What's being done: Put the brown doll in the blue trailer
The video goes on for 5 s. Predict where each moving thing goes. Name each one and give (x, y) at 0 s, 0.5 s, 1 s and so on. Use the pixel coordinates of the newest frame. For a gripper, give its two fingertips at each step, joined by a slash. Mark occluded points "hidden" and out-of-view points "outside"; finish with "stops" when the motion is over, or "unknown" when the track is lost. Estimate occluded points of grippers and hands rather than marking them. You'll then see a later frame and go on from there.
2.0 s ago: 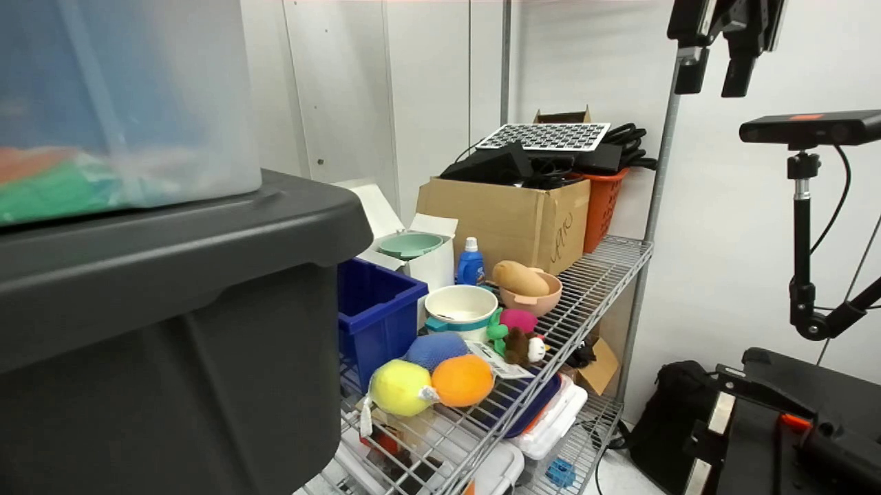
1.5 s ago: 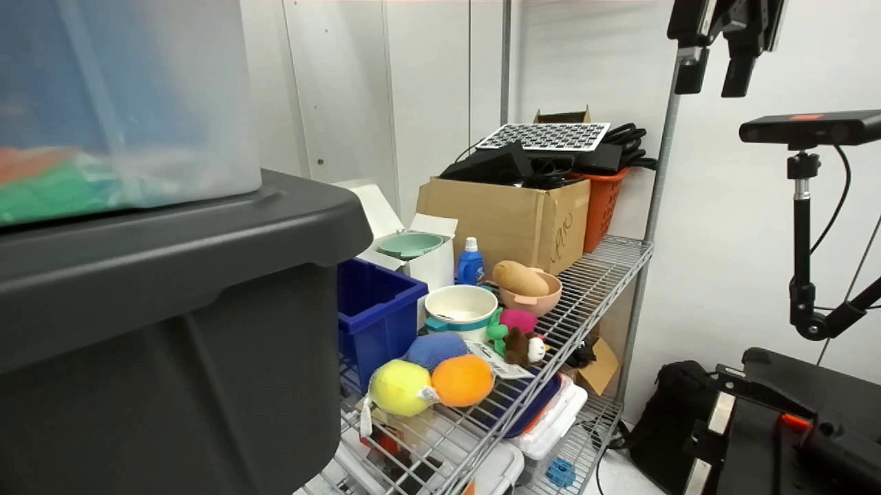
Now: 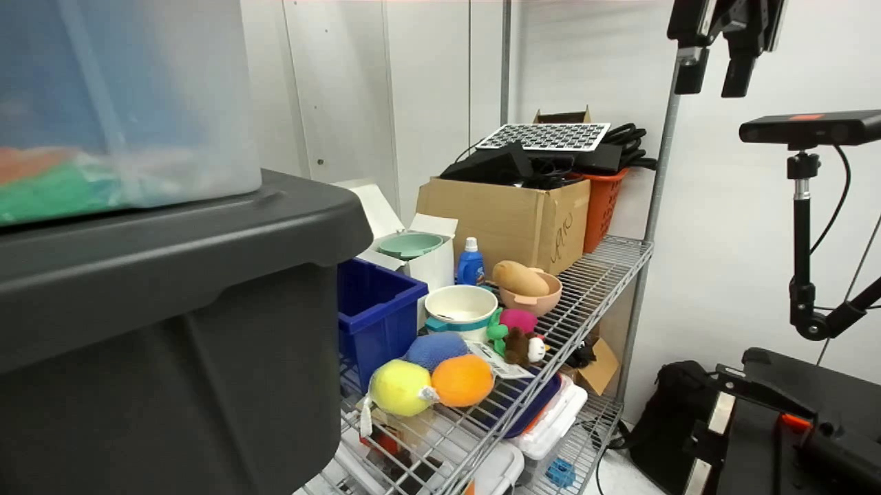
gripper: (733, 97)/(690, 95) (706, 121)/(659, 123) (630, 193)/(579, 204) (579, 270)/(531, 288) (570, 296)/(524, 317) (563, 317)/(519, 340) (553, 322)/(510, 346) (549, 327)/(508, 351) (546, 329)/(504, 353) (535, 341)/(513, 354) (526, 346)/(521, 349)

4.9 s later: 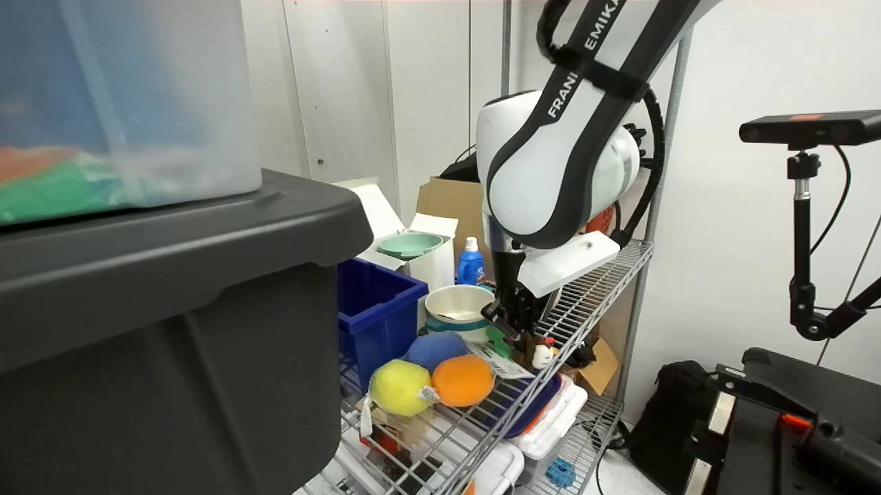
brown and white plush chicken doll: (531, 351) (531, 351) (530, 347) (526, 338) (521, 328) (518, 320) (516, 315) (516, 315) (514, 305) (500, 288) (473, 265)
gripper: (526, 346)/(520, 349) (526, 346)/(521, 349) (524, 344)/(519, 347) (519, 336)/(515, 338) (514, 322)/(510, 325) (512, 316)/(507, 318) (510, 311)/(505, 313) (510, 310)/(505, 313) (508, 306)/(504, 309) (497, 281)/(493, 284) (465, 262)/(460, 265)

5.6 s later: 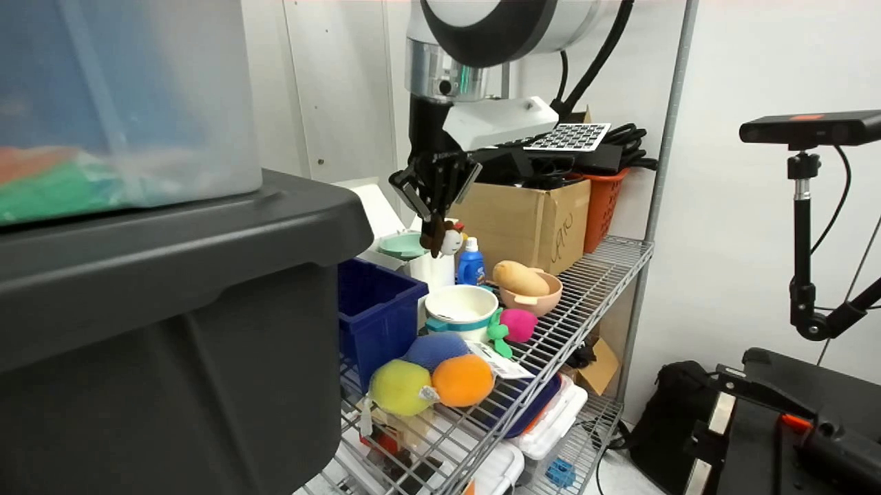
brown and white plush chicken doll: (440, 238) (415, 244) (399, 249) hidden hidden hidden hidden hidden hidden hidden hidden
gripper: (433, 231)/(428, 233) (407, 236)/(401, 238) (401, 238)/(385, 244) (421, 223)/(378, 238) (442, 203)/(392, 219) (490, 193)/(445, 214) (537, 179)/(498, 203) (570, 162)/(536, 186) (598, 153)/(570, 178) (610, 147)/(585, 171) (613, 143)/(589, 168)

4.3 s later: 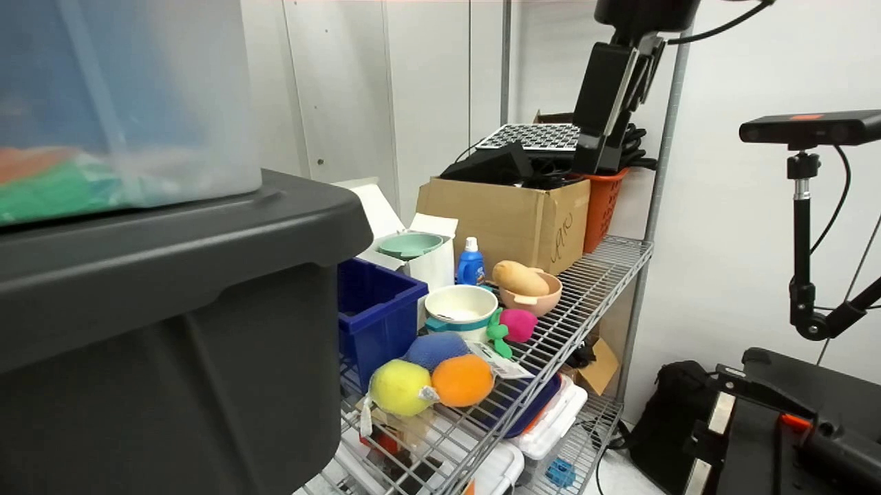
gripper: (607, 147)/(581, 172) (612, 144)/(587, 169) (613, 140)/(590, 165) (621, 145)/(601, 172) (666, 162)/(658, 196) (716, 173)/(726, 214) (740, 179)/(761, 224) (744, 181)/(768, 228) stops

